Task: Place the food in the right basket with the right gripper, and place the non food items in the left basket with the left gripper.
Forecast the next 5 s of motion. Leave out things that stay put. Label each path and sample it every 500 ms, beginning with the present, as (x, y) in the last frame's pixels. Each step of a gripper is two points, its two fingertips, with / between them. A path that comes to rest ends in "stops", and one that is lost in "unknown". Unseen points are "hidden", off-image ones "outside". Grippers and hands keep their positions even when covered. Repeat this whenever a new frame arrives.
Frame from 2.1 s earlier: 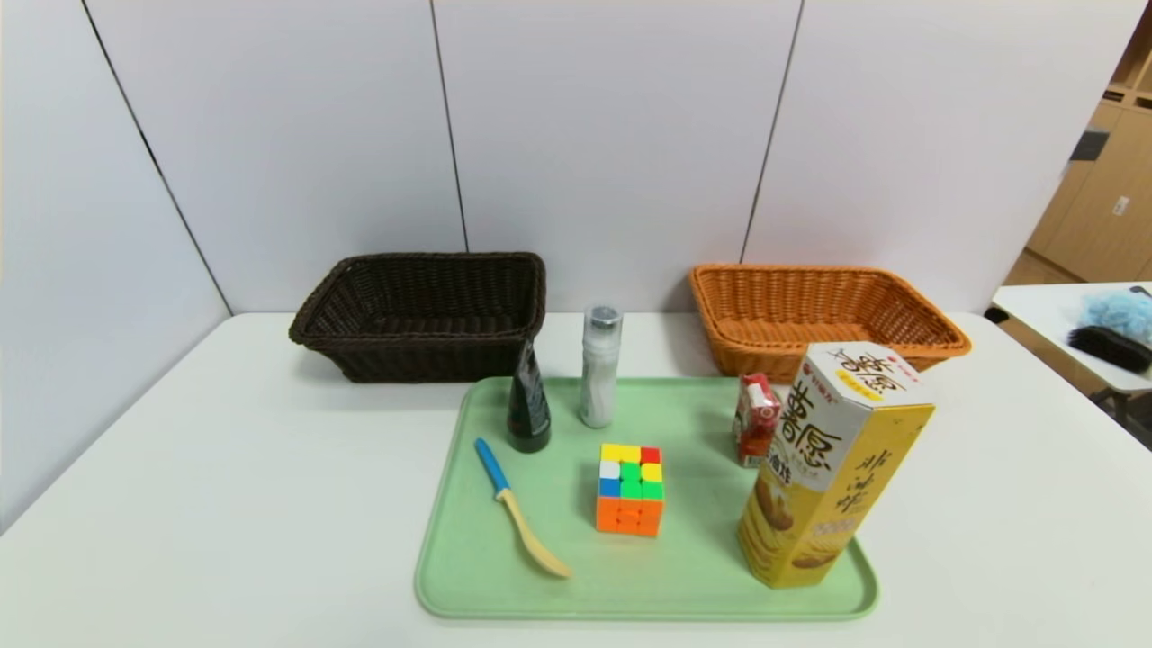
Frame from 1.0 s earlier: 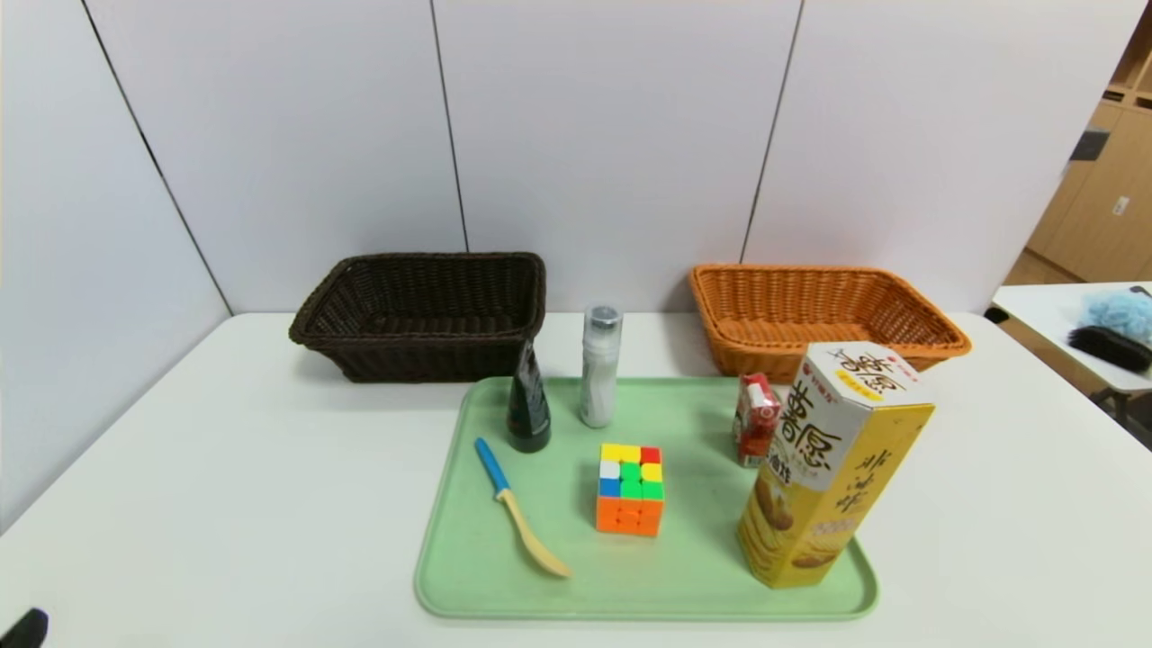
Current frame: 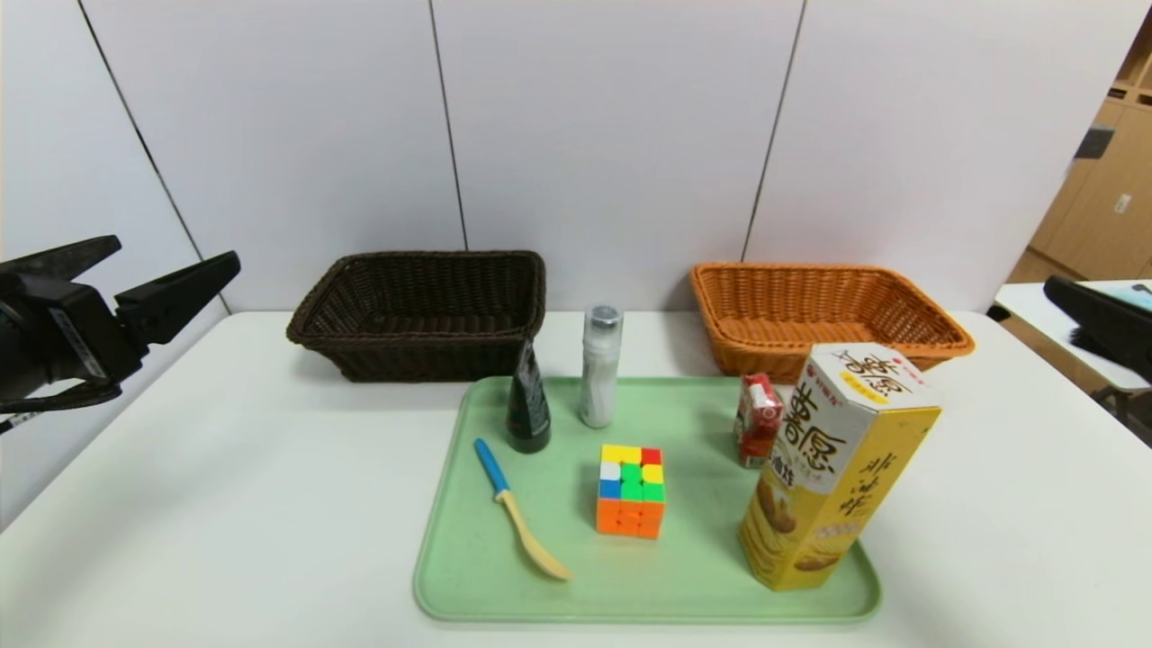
yellow chip box: (832, 466) (832, 466) (832, 466) (832, 466) (832, 466) (832, 466) (831, 466) (825, 463) (828, 471) (872, 349) (923, 207)
robot's left gripper: (103, 253)/(219, 266) (134, 263)/(244, 276) (135, 260)/(245, 273) (142, 270)/(251, 284) (139, 276)/(248, 291) (125, 279)/(236, 296) (116, 274)/(229, 292) (118, 274)/(231, 293) (115, 287)/(228, 305) (127, 297)/(236, 317) (129, 297)/(238, 316)
robot's right gripper: (1077, 296)/outside (1041, 515)/(1049, 416) (998, 581)/(1010, 478) (945, 553)/(964, 464) (897, 524)/(915, 443) (841, 487)/(863, 414) (803, 477)/(829, 410) (809, 461)/(822, 424) (816, 466)/(827, 434) (841, 418)/(846, 391) (931, 185)/(946, 184)

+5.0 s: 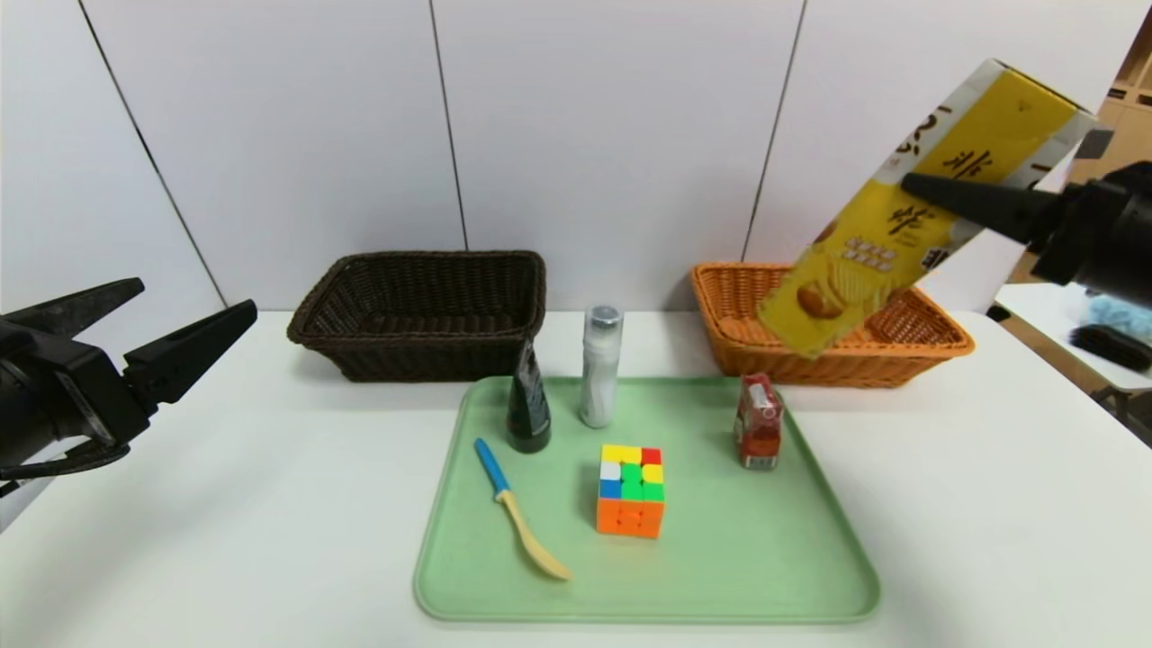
yellow chip box: (923, 207) (943, 165) (936, 202) (927, 230) (919, 245) (913, 257) (911, 256) (896, 268) stops
robot's left gripper: (129, 297)/(238, 316) (153, 284)/(258, 298) (170, 289)/(272, 302) (173, 291)/(274, 305) (173, 296)/(274, 309) (170, 299)/(272, 312) (168, 298)/(270, 312) stops
robot's right gripper: (931, 185)/(946, 184) (950, 145)/(978, 143) (937, 187)/(970, 182) (919, 226)/(950, 222) (908, 237)/(938, 234) (911, 239)/(943, 236) (908, 239)/(941, 236) (900, 234)/(957, 229) (916, 262)/(988, 256) (905, 332)/(982, 315) (832, 420)/(898, 386)

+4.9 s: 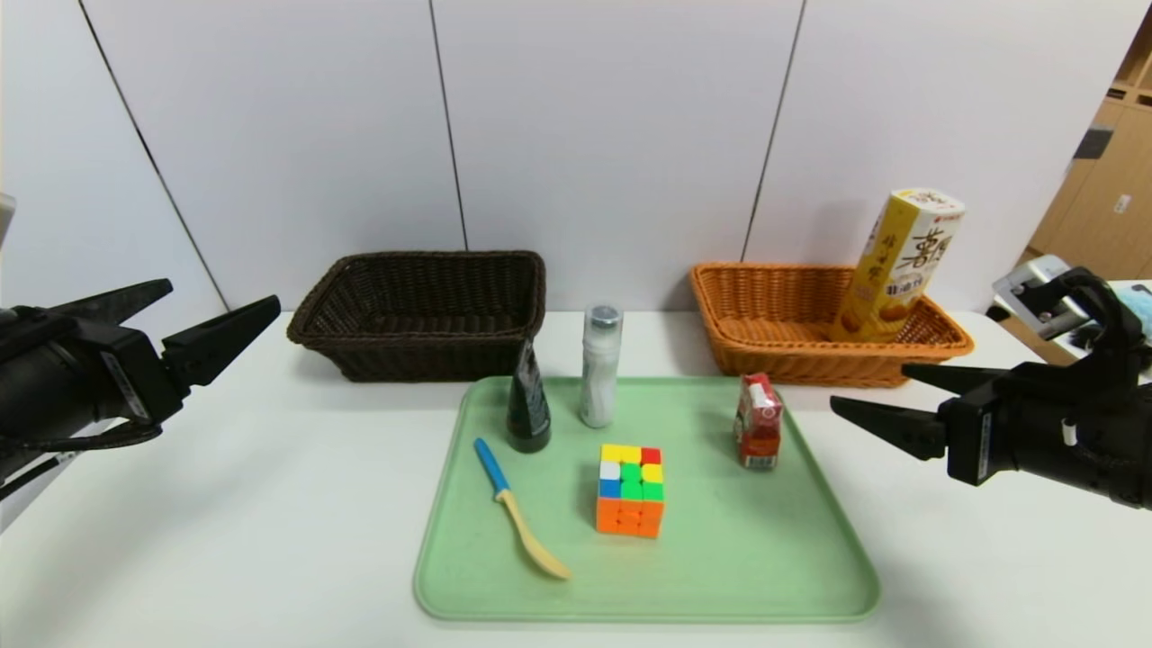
small red drink carton: (758, 421) (758, 421) (758, 421) (760, 422) (764, 424) (774, 381) (785, 292) (781, 260) (761, 296) (755, 310) (757, 314)
robot's right gripper: (851, 408)/(918, 376) (777, 423)/(839, 387) (733, 410)/(797, 379) (737, 409)/(787, 384) (761, 398)/(769, 394) (772, 369)/(780, 365) (802, 232)/(812, 229) (790, 226)/(799, 224) (761, 271)/(769, 269) (755, 290)/(763, 289) (743, 293)/(770, 288)

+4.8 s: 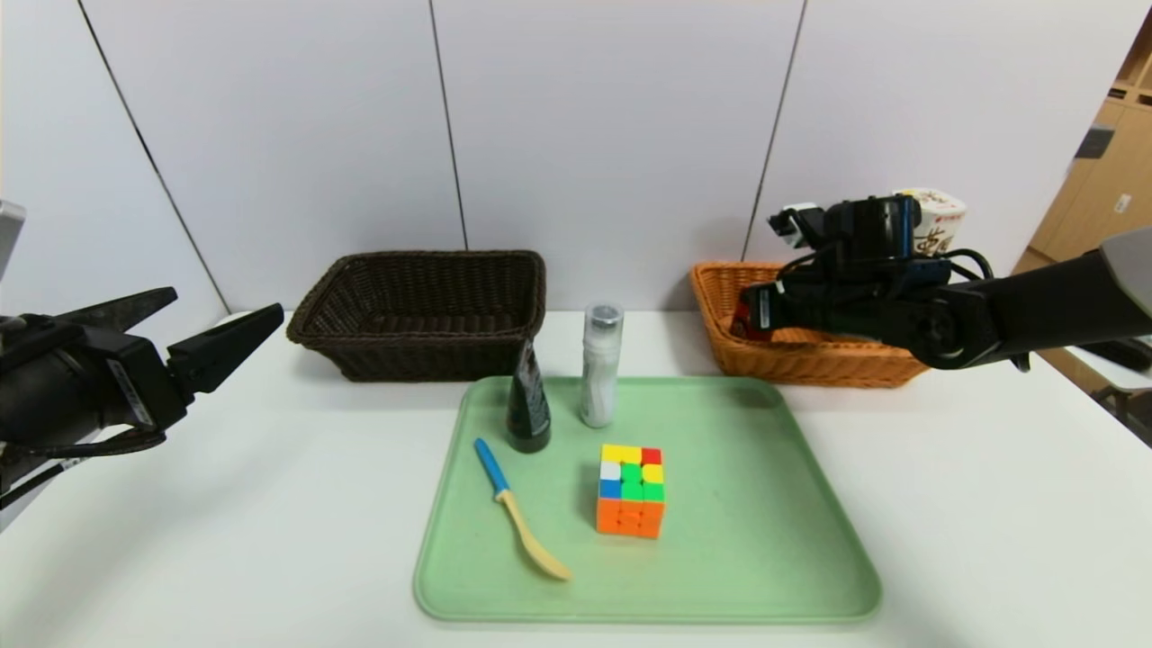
robot's left gripper: (163, 305)/(266, 318) (164, 305)/(266, 318) (164, 306)/(266, 320) (180, 308)/(280, 325) (342, 314)/(410, 385) (437, 308)/(448, 417) (452, 385)/(379, 493) (482, 416)/(397, 505) (512, 436)/(427, 522) (520, 459)/(437, 539) (534, 474)/(454, 549)
robot's right gripper: (752, 296)/(763, 294) (736, 286)/(779, 278) (748, 260)/(808, 249) (823, 251)/(904, 235) (918, 308)/(1009, 281) (946, 346)/(1038, 314) (943, 380)/(1030, 343) (941, 401)/(1024, 359) (939, 402)/(1020, 359) (947, 399)/(1028, 355) (953, 389)/(1034, 346)

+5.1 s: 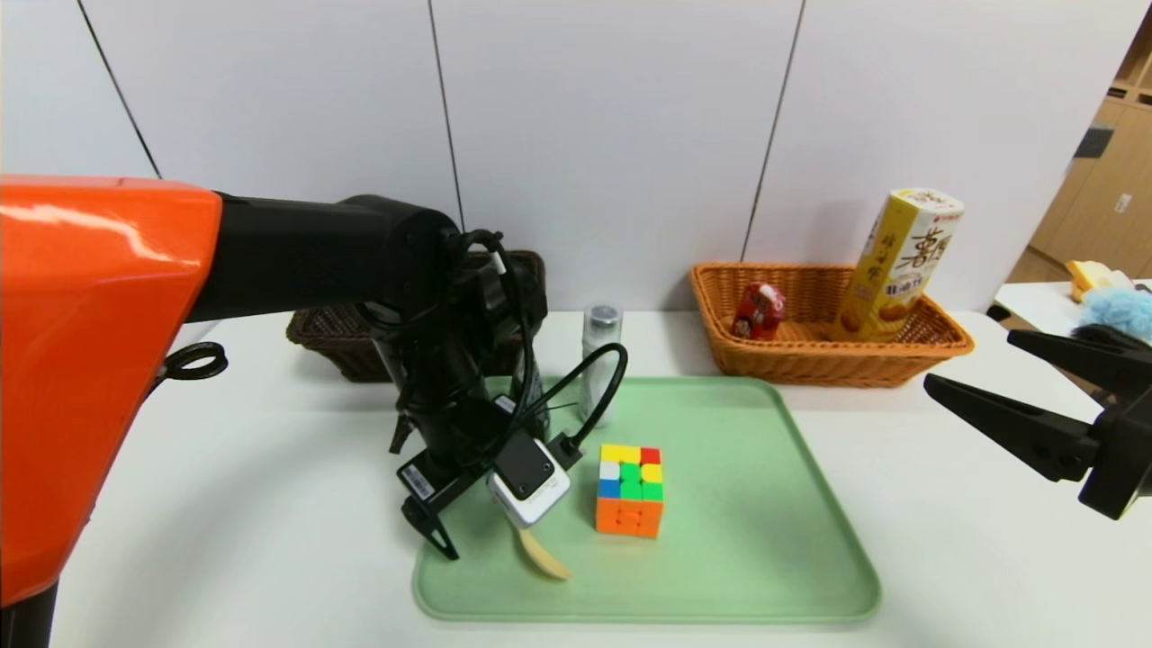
spoon with blue handle: (518, 513) (518, 513) (518, 513) (521, 514) (531, 502) (481, 304) (431, 140) (379, 187) (351, 227) (362, 241) (365, 242)
robot's left gripper: (535, 475)/(455, 550) (543, 471)/(468, 543) (522, 494)/(491, 523) (507, 510)/(504, 513) (517, 496)/(513, 500) (529, 382)/(528, 388) (419, 139)/(422, 141) (328, 199)/(332, 199) (350, 231)/(353, 230) (363, 245)/(367, 245) (368, 245)/(371, 245)
robot's right gripper: (953, 389)/(1034, 346) (953, 391)/(1034, 348) (954, 391)/(1035, 347) (950, 393)/(1028, 348) (933, 410)/(1010, 366) (929, 430)/(1007, 387) (930, 430)/(1009, 387) (950, 388)/(1042, 357) (968, 366)/(1065, 341) (965, 385)/(1061, 359) (961, 394)/(1057, 369)

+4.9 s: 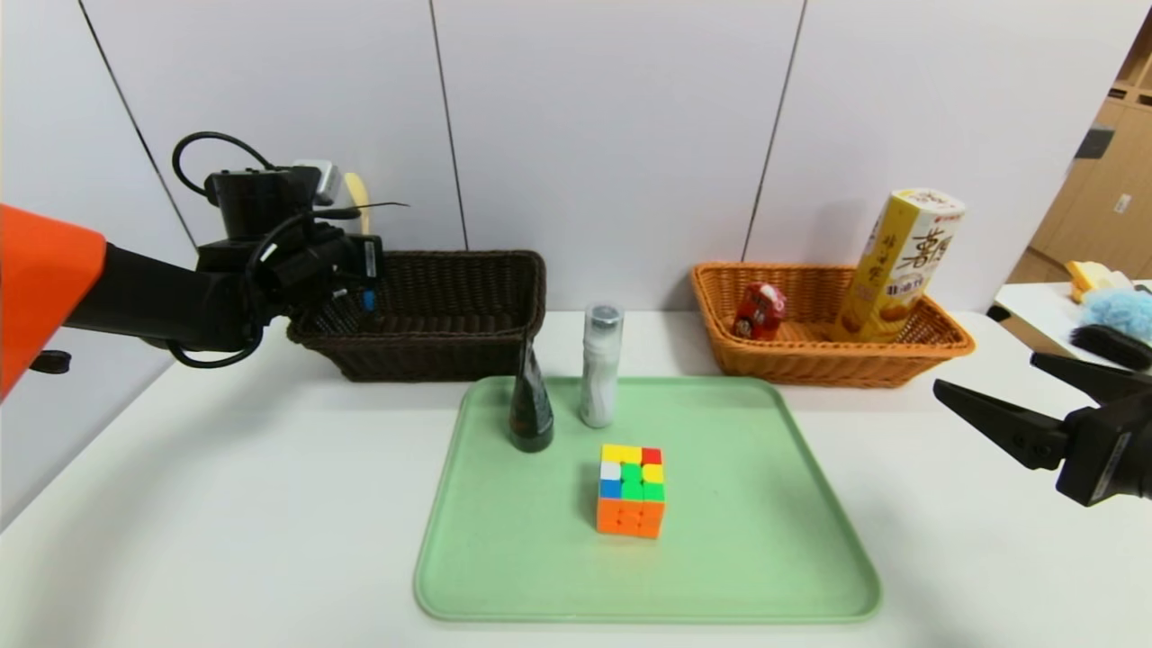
spoon with blue handle: (365, 241) (364, 246) (367, 266) (370, 286) (373, 301) stops
robot's left gripper: (367, 245)/(370, 246) (367, 249)/(370, 250) (356, 249)/(377, 250) (343, 223)/(393, 226) (390, 215)/(455, 210) (411, 293)/(482, 289) (463, 332)/(544, 339) (484, 362)/(564, 377) (496, 394)/(571, 414) (516, 401)/(560, 413) (528, 404)/(547, 409)
robot's right gripper: (962, 394)/(1057, 368) (961, 393)/(1056, 368) (957, 394)/(1052, 369) (954, 393)/(1048, 368) (953, 400)/(1047, 374) (953, 409)/(1047, 382) (953, 426)/(1047, 397) stops

